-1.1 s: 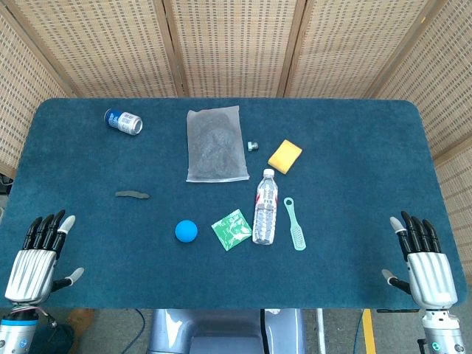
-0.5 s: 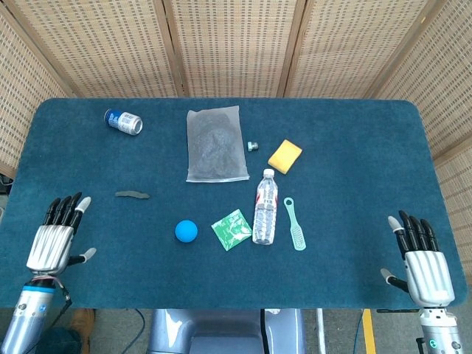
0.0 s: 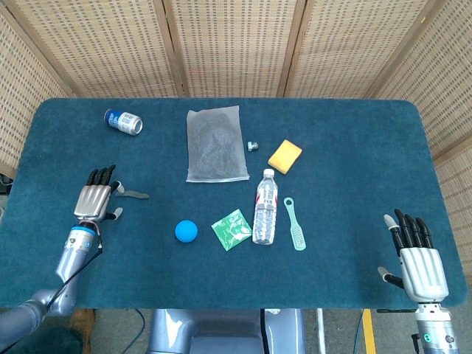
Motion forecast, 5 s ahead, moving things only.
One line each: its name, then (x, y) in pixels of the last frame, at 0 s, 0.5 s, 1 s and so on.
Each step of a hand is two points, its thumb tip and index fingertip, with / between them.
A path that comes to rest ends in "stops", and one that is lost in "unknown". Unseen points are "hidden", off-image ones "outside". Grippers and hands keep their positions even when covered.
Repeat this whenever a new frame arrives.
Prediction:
grey-green clay strip: (132, 195) (132, 195) (132, 195) (132, 194) (148, 195) (181, 199) (223, 203) (251, 210) (259, 213) stops
left robot hand: (121, 209)/(122, 190) (123, 203)/(123, 188) (123, 201)/(123, 189) (122, 198)/(123, 189) (139, 198)/(141, 191) (172, 202)/(176, 194) (216, 206)/(219, 199) (244, 211)/(248, 205) (251, 214)/(255, 207) stops
right robot hand: (379, 268)/(385, 216) (380, 268)/(388, 215) (380, 268)/(387, 215) (380, 268)/(386, 215) (370, 261)/(373, 210) (352, 248)/(347, 200) (320, 233)/(310, 192) (286, 223)/(274, 195) (272, 217)/(263, 195) (269, 218)/(260, 200) (266, 219)/(261, 204)

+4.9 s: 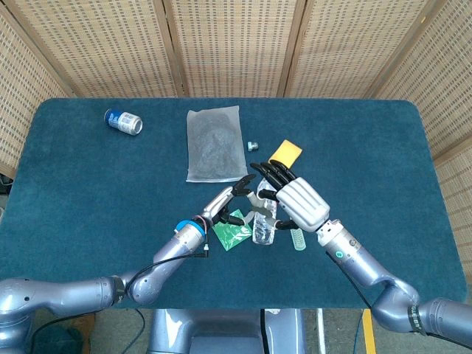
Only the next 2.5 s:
grey-green clay strip: (262, 212) (262, 212) (263, 213) (261, 211) (263, 205) (278, 208)
left robot hand: (254, 212)/(257, 206) (254, 213)/(257, 206) (255, 214)/(258, 207) (251, 211)/(254, 205) (221, 199)/(225, 194) (163, 177)/(166, 173)
right robot hand: (266, 219)/(260, 204) (265, 218)/(262, 206) (267, 217)/(263, 209) (267, 213)/(263, 208) (278, 209)/(274, 204) (292, 208)/(287, 204)

